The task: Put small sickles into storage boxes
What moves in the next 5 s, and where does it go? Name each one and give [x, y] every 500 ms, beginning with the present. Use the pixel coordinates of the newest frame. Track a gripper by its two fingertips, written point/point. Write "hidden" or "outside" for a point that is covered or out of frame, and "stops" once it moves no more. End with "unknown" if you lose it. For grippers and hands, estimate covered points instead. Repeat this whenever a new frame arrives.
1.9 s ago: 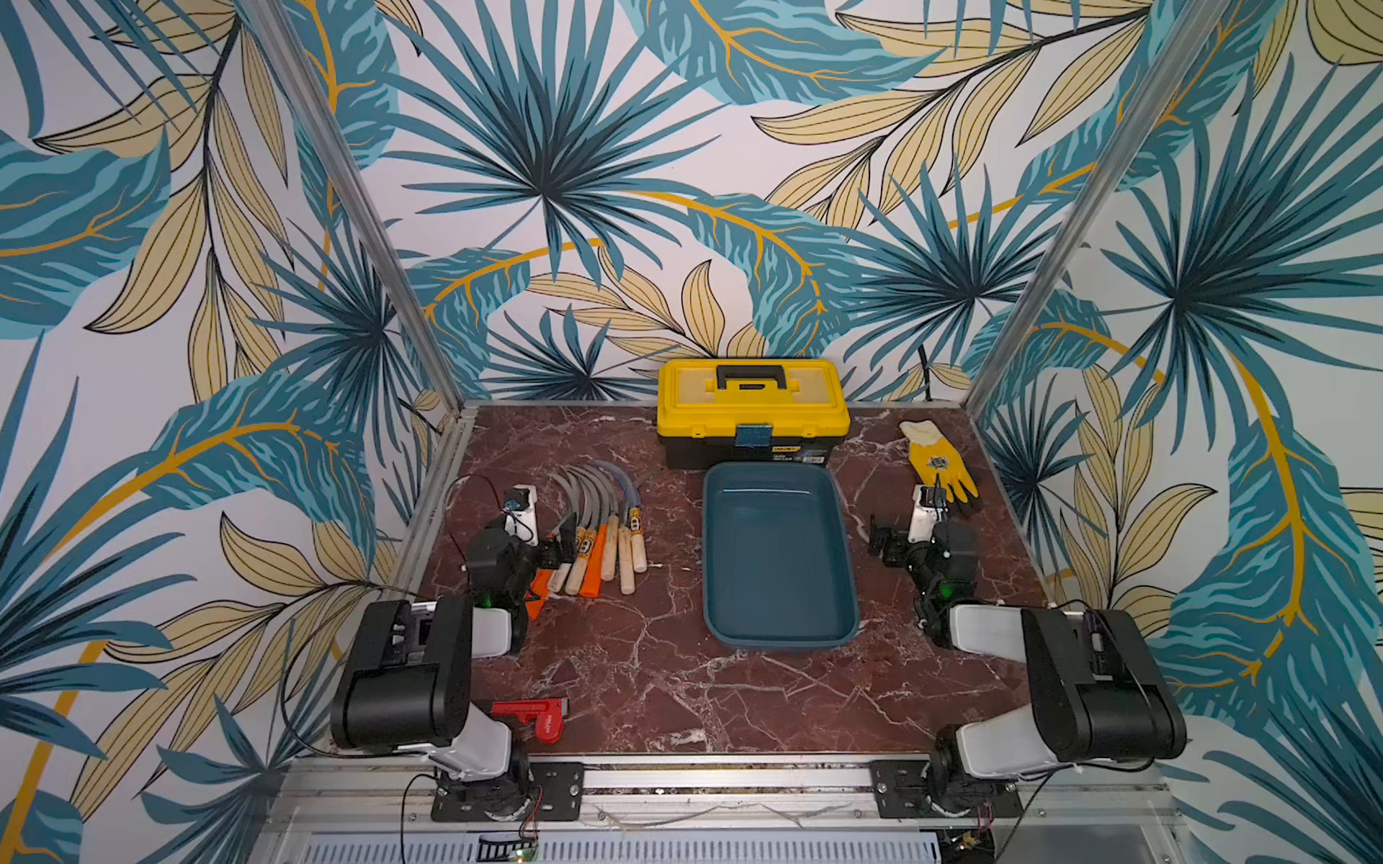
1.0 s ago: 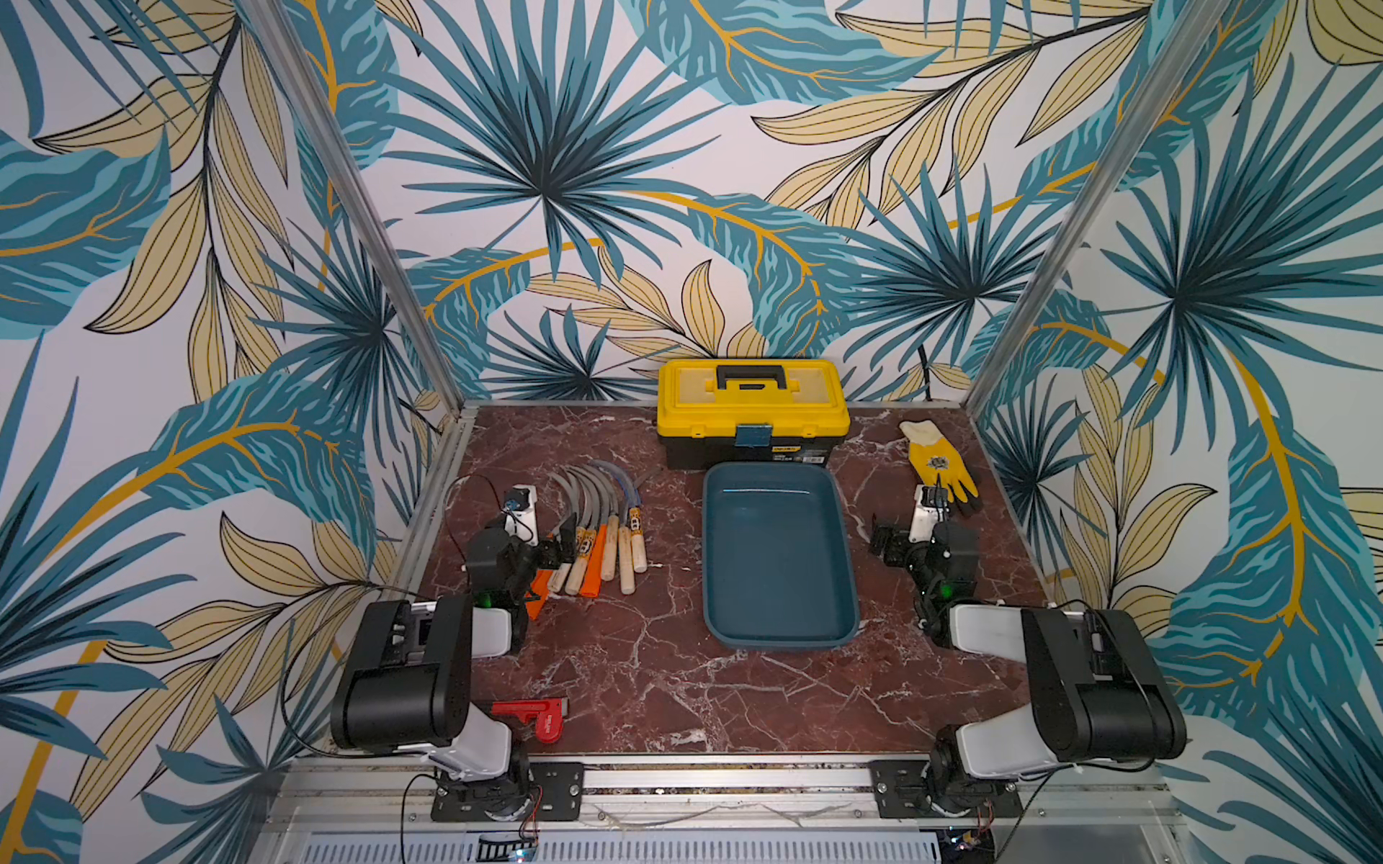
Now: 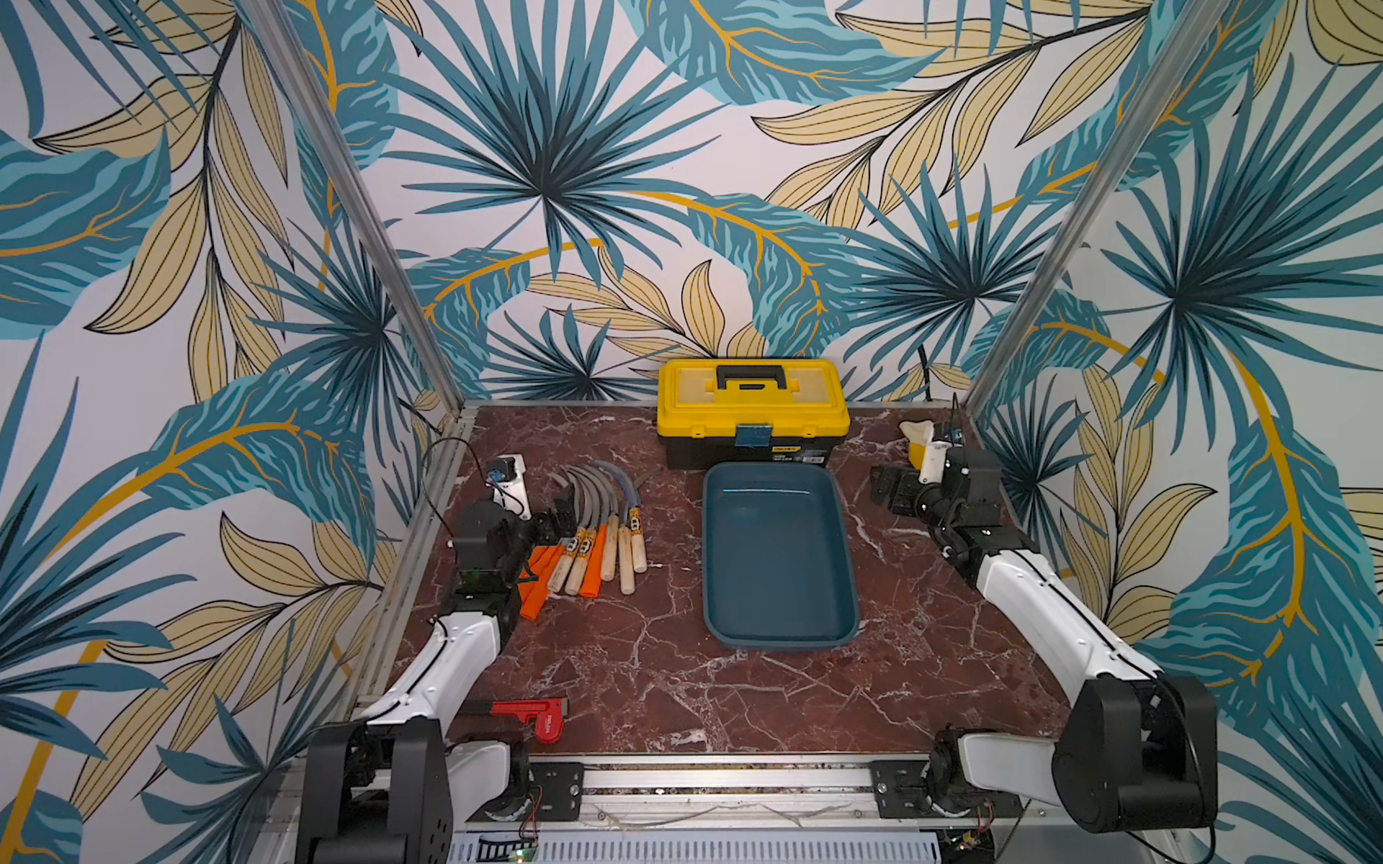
left gripper: [575, 499]/[570, 531] [595, 508]/[592, 544] [604, 525]/[602, 562] [608, 533]/[605, 568] [605, 534]/[599, 568] [593, 544]/[576, 570] [587, 553]/[564, 570] [587, 560]/[564, 572] [586, 563]/[569, 571] [586, 562]/[570, 569] [586, 552]/[570, 559]
right gripper: [871, 473]/[875, 505] [813, 491]/[818, 527] [764, 510]/[768, 549] [733, 523]/[738, 562] [728, 525]/[733, 564] stops

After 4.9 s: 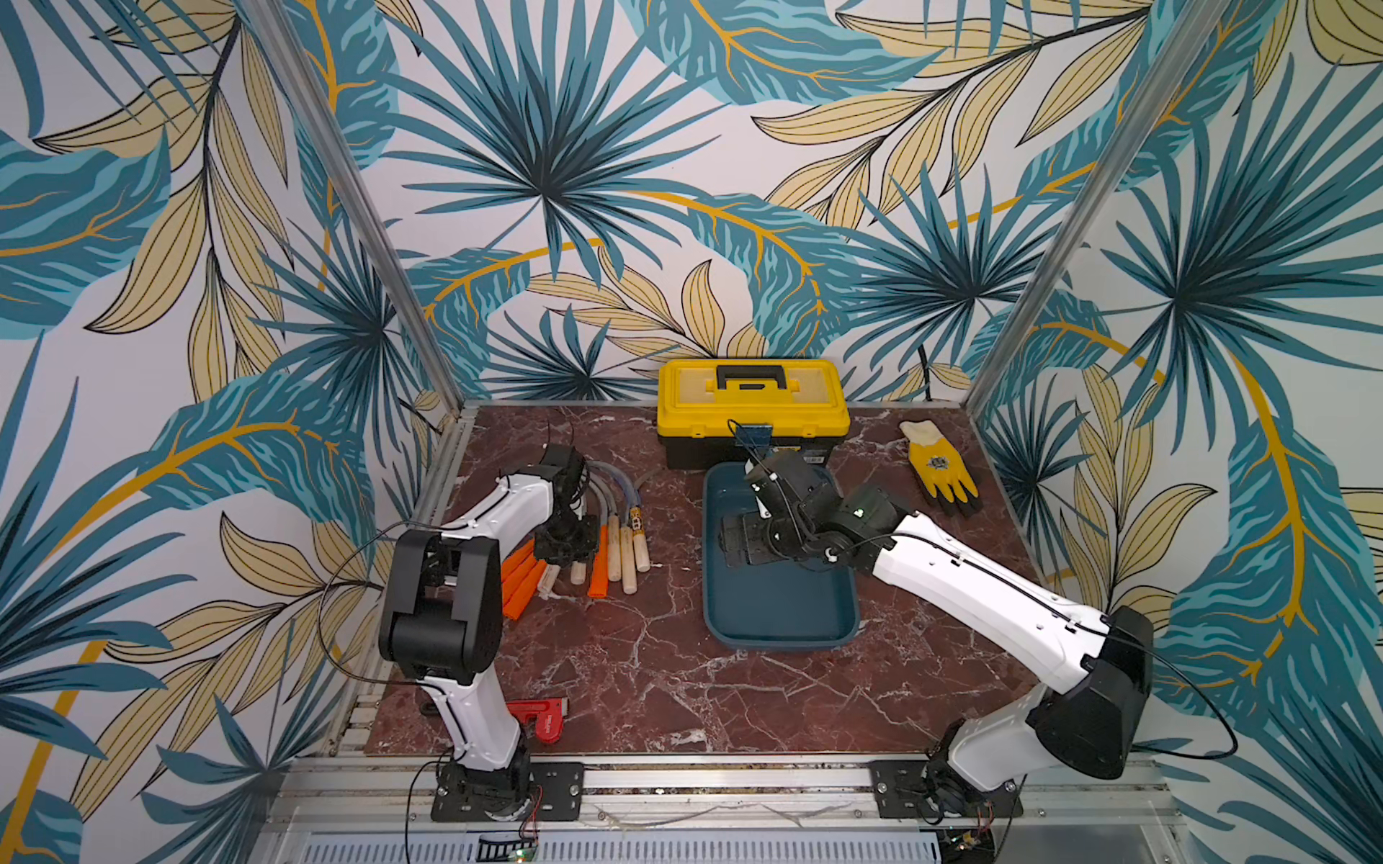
wooden-handled sickle with label: [581, 521] [581, 516] [590, 512] [614, 514] [655, 530] [703, 541] [738, 543] [749, 549] [748, 558] stops
left gripper: [586, 553]/[570, 559] [586, 549]/[570, 555] [599, 546]/[583, 553] [622, 546]/[607, 553] [666, 567]/[650, 573] [715, 584]/[699, 589] [751, 590]/[734, 593] [762, 595]/[745, 597] [759, 600]/[742, 602] [757, 600]/[739, 603] [769, 599]/[732, 599]
right gripper: [720, 521]/[724, 562] [720, 521]/[724, 562] [720, 521]/[724, 562] [722, 521]/[726, 562] [740, 539]/[745, 580] [766, 556]/[771, 598] [795, 563]/[801, 606] [809, 561]/[814, 604] [807, 558]/[811, 599] stops

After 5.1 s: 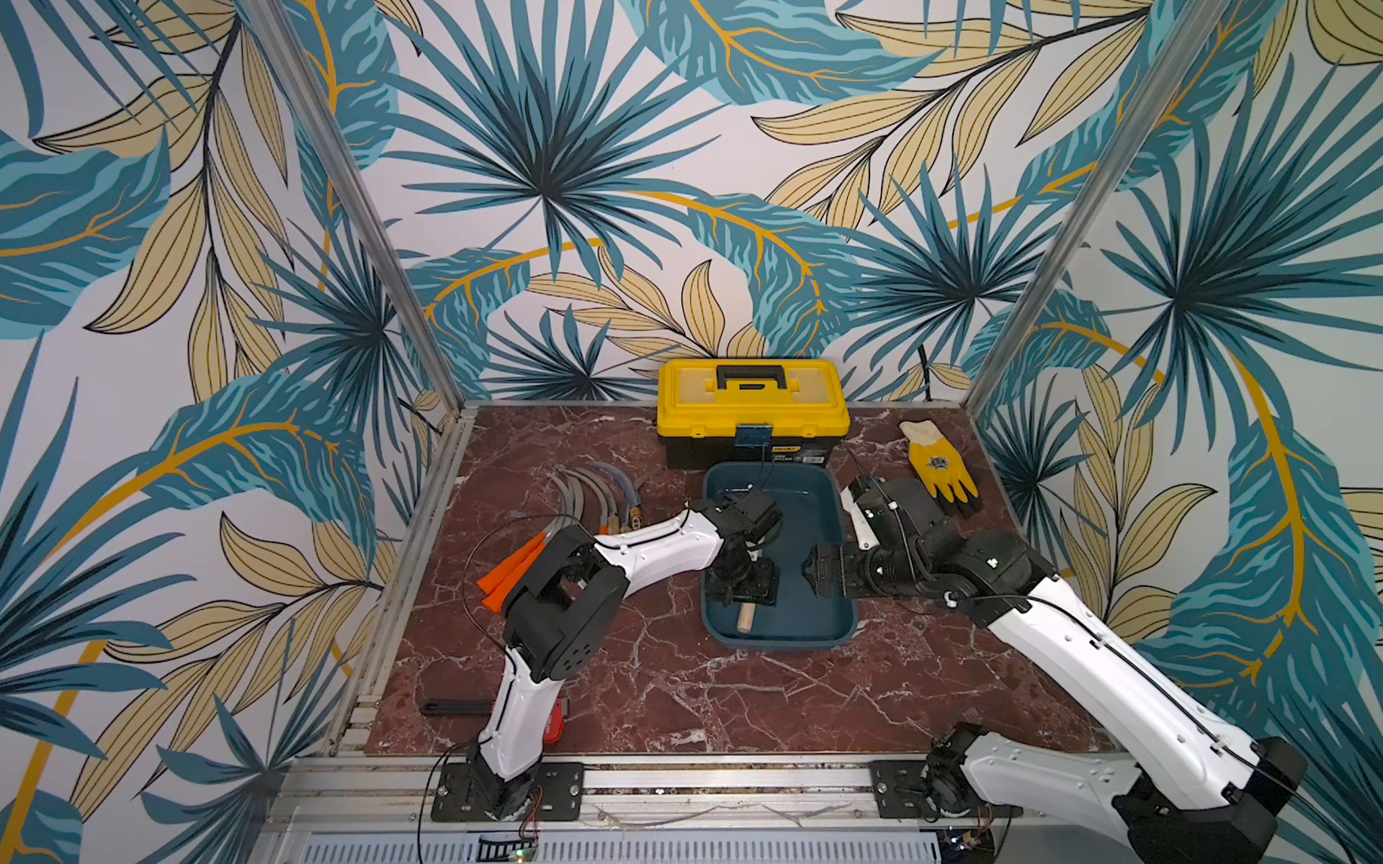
left gripper: [771, 598]/[730, 598] [793, 572]/[754, 575] [797, 527]/[785, 554] [757, 489]/[753, 521] [708, 480]/[703, 515] [680, 492]/[676, 526] [665, 518]/[646, 542] [659, 535]/[631, 546] stops
right gripper: [808, 551]/[813, 592] [808, 550]/[812, 591] [804, 545]/[808, 585] [788, 529]/[793, 568] [764, 509]/[769, 548] [743, 502]/[747, 538] [729, 498]/[734, 533] stops

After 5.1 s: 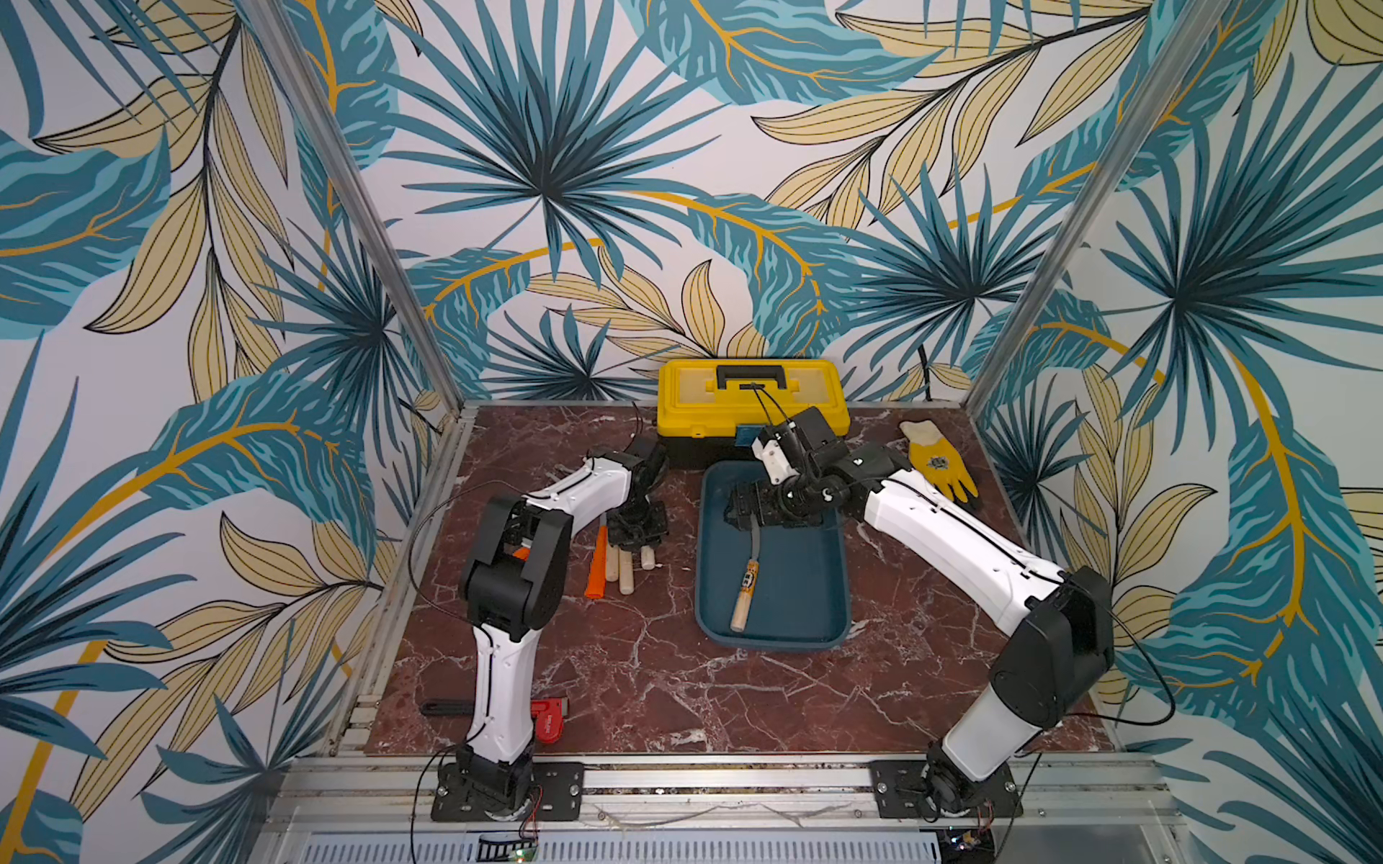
wooden-handled sickle with bluish blade: [635, 512] [635, 510] [637, 512] [647, 526] [663, 544] [691, 549] [715, 547] [726, 549] stops
left gripper: [653, 540]/[637, 544] [653, 538]/[637, 542] [654, 544]/[639, 548] [664, 564]/[647, 568] [678, 585]/[663, 590] [703, 593]/[686, 594] [724, 592]/[706, 592] [733, 592]/[715, 592] stops
right gripper: [726, 490]/[730, 525] [735, 495]/[739, 531] [746, 504]/[751, 541] [761, 516]/[765, 555] [774, 525]/[778, 566] [782, 526]/[787, 566] [791, 524]/[796, 563] [793, 521]/[797, 562] stops

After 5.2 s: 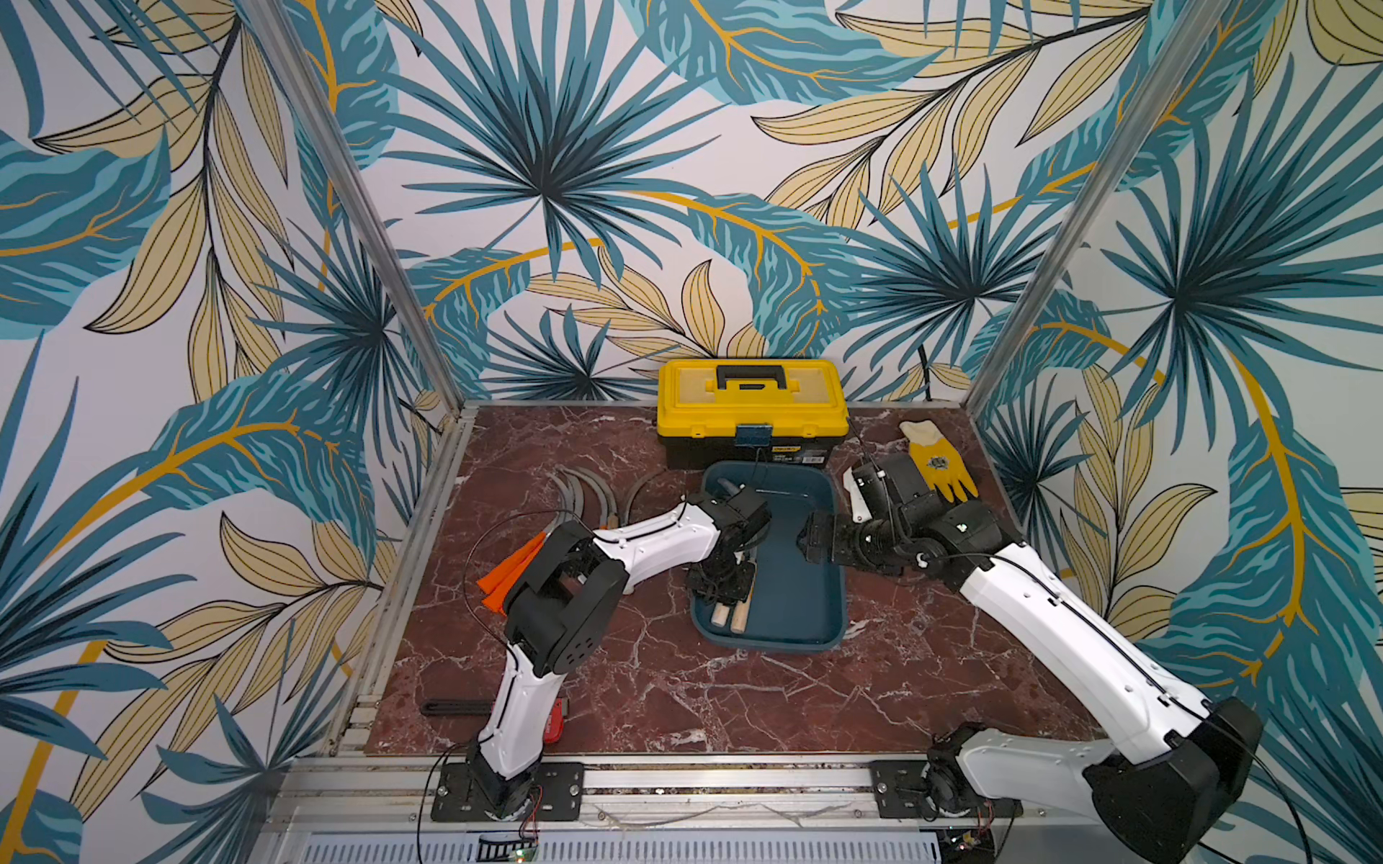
left gripper: [737, 598]/[713, 596] [747, 594]/[711, 590] [756, 590]/[709, 583] [763, 548]/[733, 559] [729, 523]/[721, 552] [692, 526]/[682, 557] [666, 542]/[640, 565] [650, 559]/[616, 569] [644, 564]/[619, 569] stops
right gripper: [802, 518]/[806, 557] [803, 518]/[807, 558] [804, 518]/[808, 559] [797, 514]/[802, 553] [774, 502]/[778, 540] [748, 496]/[752, 535] [732, 501]/[736, 539] stops

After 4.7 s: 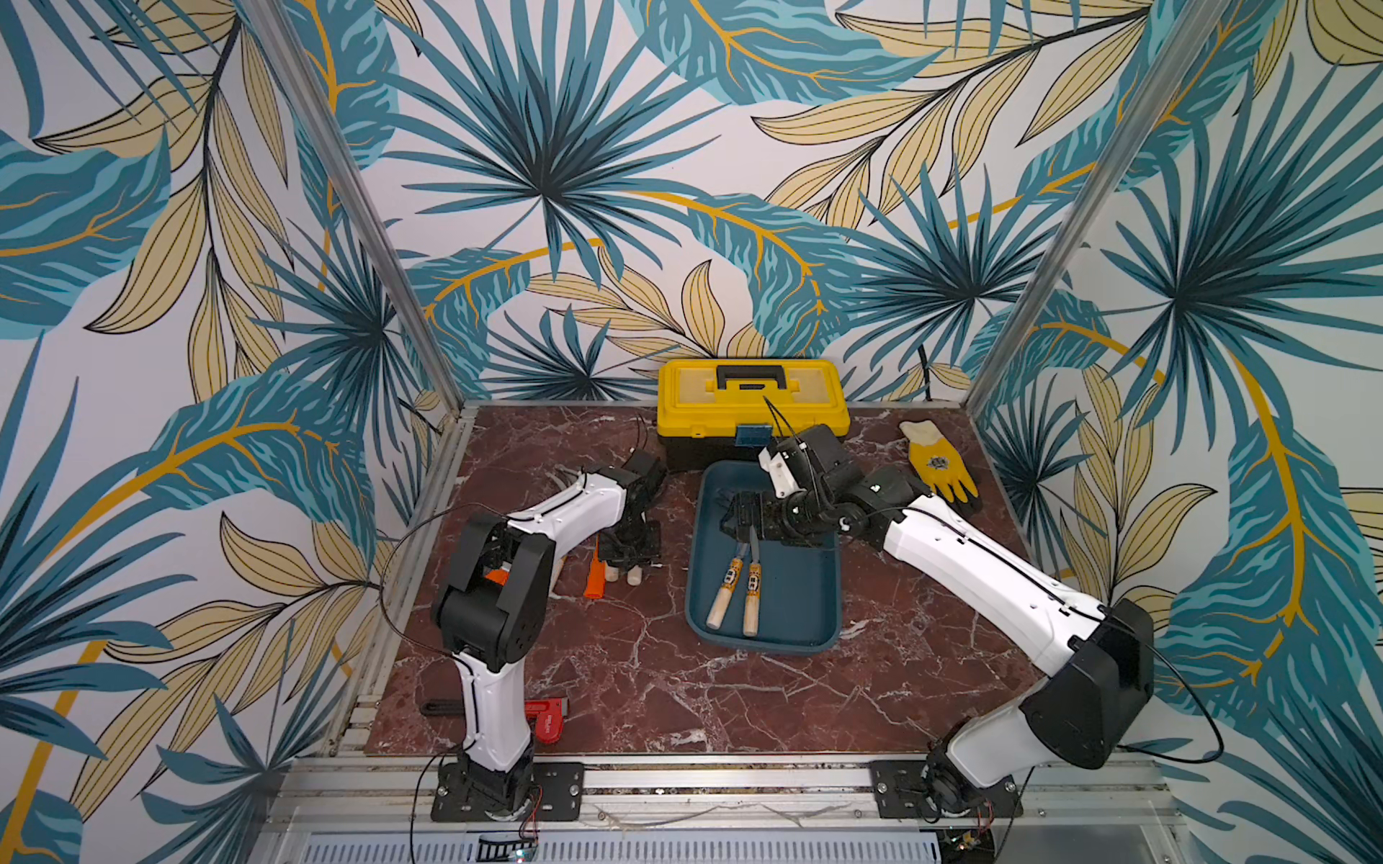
sickle with plain wooden handle: [637, 521] [637, 525] [635, 531] [657, 536] [685, 540] [711, 536] [728, 536] [739, 540] stops
left gripper: [642, 559]/[625, 564] [637, 568]/[620, 570] [633, 579]/[616, 581] [653, 590]/[635, 590] [674, 598]/[657, 596] [700, 592]/[683, 588] [713, 588]/[696, 583] [722, 592]/[705, 588] [731, 590]/[697, 584] [747, 573]/[705, 569] [751, 535]/[731, 554]
right gripper: [722, 501]/[726, 538] [728, 501]/[733, 538] [739, 505]/[743, 542] [748, 518]/[752, 557] [763, 527]/[767, 566] [771, 531]/[776, 572] [776, 534]/[780, 575] [780, 534]/[784, 575] [782, 534]/[786, 573] [781, 529]/[785, 570] [770, 518]/[774, 558]

